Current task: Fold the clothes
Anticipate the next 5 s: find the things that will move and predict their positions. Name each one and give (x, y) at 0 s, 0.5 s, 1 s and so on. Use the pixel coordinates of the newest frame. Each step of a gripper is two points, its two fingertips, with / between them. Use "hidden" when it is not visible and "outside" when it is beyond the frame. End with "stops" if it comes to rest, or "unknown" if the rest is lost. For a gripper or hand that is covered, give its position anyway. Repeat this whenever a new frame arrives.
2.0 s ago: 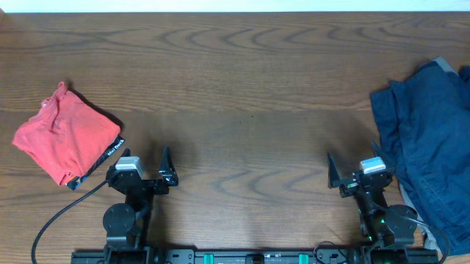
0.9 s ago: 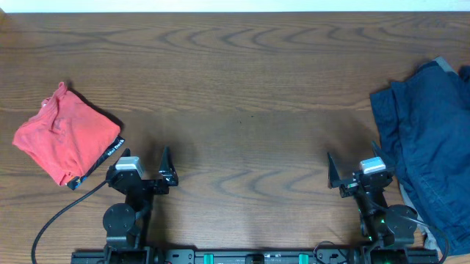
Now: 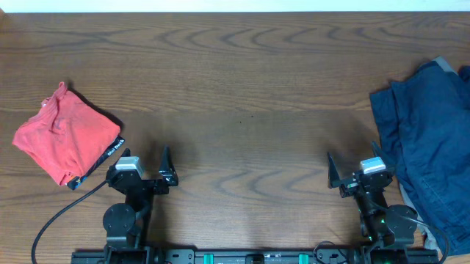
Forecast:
navy blue shorts: (430, 143) (430, 143) (430, 143) (430, 143) (430, 143) (430, 143) (430, 143) (430, 143) (430, 143) (427, 139) (406, 127)
robot's right gripper: (329, 153)/(369, 142) (329, 153)/(369, 142) (329, 153)/(368, 145) (351, 137)/(392, 139) (375, 117)/(413, 124) (403, 142)/(428, 152) (412, 134)/(431, 142) (411, 130)/(429, 139) (412, 139)/(412, 140) (441, 92)/(441, 92) (378, 67)/(378, 67)

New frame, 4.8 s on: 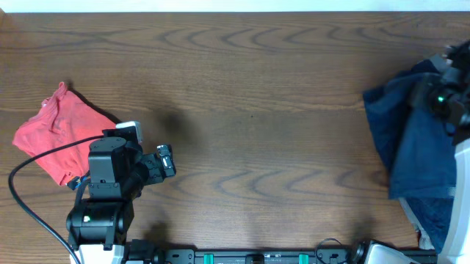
navy blue shorts: (423, 134) (381, 117) (363, 109) (357, 107) (357, 107) (357, 107) (344, 106) (282, 101) (231, 98) (211, 98) (211, 98)
navy garment with grey band: (438, 153) (431, 146) (428, 144) (426, 143) (426, 143) (426, 143) (425, 143) (421, 141) stops
robot's left gripper: (133, 154)/(170, 147) (133, 154)/(170, 147) (133, 152)/(169, 142) (186, 135)/(215, 127) (260, 141)/(286, 140) (284, 141)/(300, 140) (281, 136)/(282, 136) (165, 86)/(167, 84) (172, 166)/(190, 140) (191, 194)/(213, 172) (197, 193)/(209, 167)
robot's right gripper: (418, 84)/(418, 84) (317, 40)/(319, 39) (311, 86)/(347, 89) (378, 113)/(415, 130) (383, 119)/(420, 137) (382, 121)/(419, 139) (382, 122)/(419, 140) (382, 121)/(419, 140) (372, 119)/(408, 136) (346, 111)/(380, 122) (341, 113)/(375, 123)

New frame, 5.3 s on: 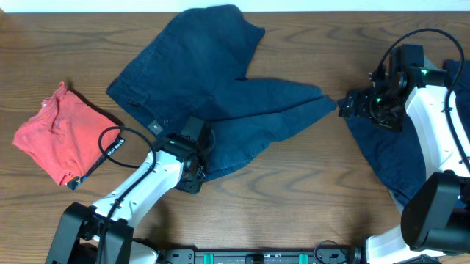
navy blue shorts: (211, 98) (211, 98) (206, 115) (205, 115) (205, 117) (225, 123) (257, 129) (256, 127) (247, 122) (239, 117) (238, 118)
robot's left gripper: (194, 185)/(199, 171) (196, 190)/(200, 178) (177, 206)/(178, 205) (173, 197)/(173, 197) (171, 201)/(172, 201) (191, 203)/(192, 203) (212, 211)/(213, 210) (183, 178)/(184, 177) (175, 146)/(175, 145) (158, 141)/(160, 138) (142, 150)/(153, 122)
robot's right gripper: (341, 113)/(374, 124) (341, 113)/(374, 124) (331, 124)/(363, 133) (294, 154)/(321, 164) (307, 158)/(307, 158) (350, 136)/(350, 136) (393, 119)/(393, 119) (344, 66)/(344, 66) (314, 58)/(314, 58) (291, 51)/(293, 51) (288, 80)/(302, 79)

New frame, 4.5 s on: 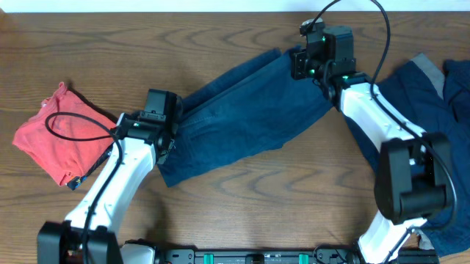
navy blue shorts: (239, 117) (238, 118) (237, 119) (235, 120) (235, 120) (234, 122) (233, 128) (229, 134) (216, 139) (201, 144) (206, 144)
robot's left gripper: (158, 141)/(160, 138) (142, 150)/(153, 122) (152, 178)/(170, 149) (139, 131)/(155, 104) (146, 165)/(167, 139) (153, 162)/(170, 140) (167, 157)/(168, 157) (155, 147)/(155, 146) (152, 144)/(153, 143) (148, 134)/(148, 133) (157, 132)/(158, 131)
robot's right gripper: (291, 51)/(293, 51) (288, 80)/(302, 79) (301, 107)/(316, 107) (300, 108)/(317, 107) (300, 108)/(317, 108) (300, 109)/(318, 108) (302, 111)/(319, 111) (273, 97)/(276, 96) (213, 155)/(215, 153) (191, 160)/(198, 154) (262, 132)/(272, 130)

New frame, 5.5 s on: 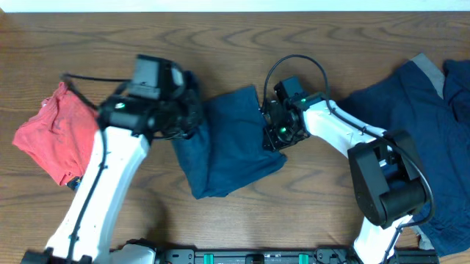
navy blue shorts: (226, 141) (227, 143) (227, 143) (227, 146) (249, 150) (279, 147) (281, 147) (284, 145) (192, 98) (101, 111) (83, 126)
robot's left gripper: (203, 115)/(204, 115) (237, 120)/(244, 116) (194, 86)/(212, 76) (187, 102)/(204, 95) (174, 157)/(193, 151) (193, 144)/(222, 132) (223, 137)/(251, 127) (255, 128)/(257, 128) (163, 88)/(163, 87) (49, 106)/(50, 105) (30, 134)/(48, 101)
robot's right gripper: (264, 147)/(271, 145) (260, 150)/(268, 148) (292, 108)/(303, 107) (243, 149)/(253, 146) (265, 165)/(275, 162) (290, 128)/(305, 126) (286, 130)/(302, 127) (287, 133)/(304, 130) (305, 103)/(328, 102) (306, 108)/(330, 106) (305, 108)/(331, 106)

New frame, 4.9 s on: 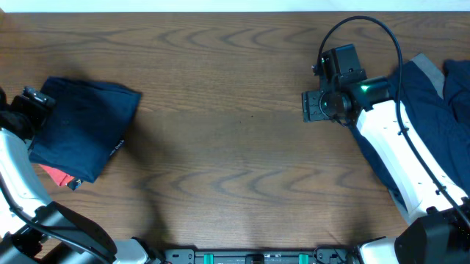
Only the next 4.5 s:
robot's left gripper: (29, 134)/(47, 101) (62, 118)/(83, 88) (174, 127)/(208, 121) (159, 156)/(197, 153) (132, 163)/(174, 161) (122, 180)/(165, 179) stops
robot's right gripper: (305, 108)/(331, 106) (302, 106)/(331, 104) (319, 103)/(354, 113) (346, 134)/(383, 146) (362, 133)/(403, 141) (357, 163)/(397, 173) (355, 171)/(394, 181) (352, 160)/(393, 165) (329, 152)/(369, 144) (326, 153)/(365, 144)

